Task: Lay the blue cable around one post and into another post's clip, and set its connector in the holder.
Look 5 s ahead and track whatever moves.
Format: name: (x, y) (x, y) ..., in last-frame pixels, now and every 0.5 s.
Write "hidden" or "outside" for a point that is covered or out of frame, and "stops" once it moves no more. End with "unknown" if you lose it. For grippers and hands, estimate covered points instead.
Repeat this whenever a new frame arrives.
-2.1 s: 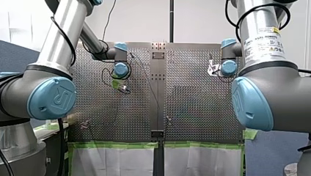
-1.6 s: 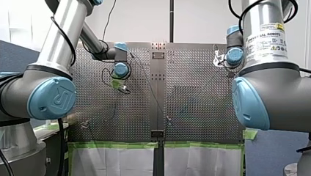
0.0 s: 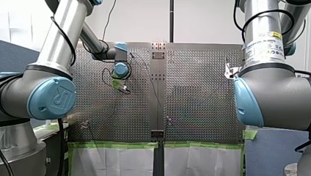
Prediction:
robot's right gripper: (239, 77) (235, 75) (233, 74) stops

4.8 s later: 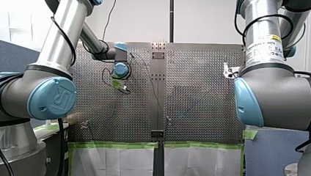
robot's left gripper: (125, 71) (125, 71) (125, 71) (125, 73) (127, 72) (130, 69) (125, 68) (118, 59) (123, 45) (124, 52) (129, 49)

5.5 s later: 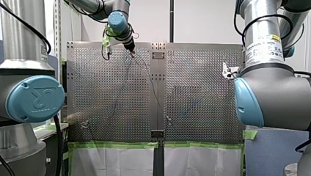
robot's left gripper: (132, 47) (132, 47) (129, 48) (124, 48) (124, 48) (124, 48) (124, 49) (126, 52) (132, 62) (136, 81) (134, 99)

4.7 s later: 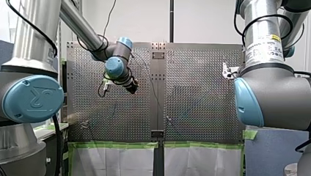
robot's left gripper: (135, 90) (133, 102) (127, 114) (126, 115) (130, 107) (132, 102) (130, 98) (130, 93) (130, 90) (129, 91) (128, 93)

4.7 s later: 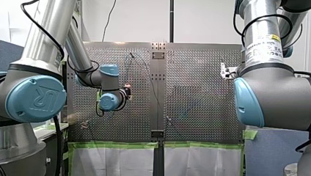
robot's left gripper: (129, 92) (128, 93) (127, 93) (127, 93) (126, 93) (125, 93) (125, 93) (128, 95) (130, 98) (130, 98) (125, 99)
robot's right gripper: (228, 74) (225, 75) (223, 77) (223, 79) (223, 78) (223, 77) (216, 75) (206, 82) (197, 90) (188, 91) (179, 99)

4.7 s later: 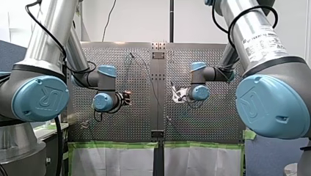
robot's left gripper: (128, 99) (124, 100) (123, 102) (121, 103) stops
robot's right gripper: (184, 94) (176, 101) (165, 107) (153, 110) (160, 113) stops

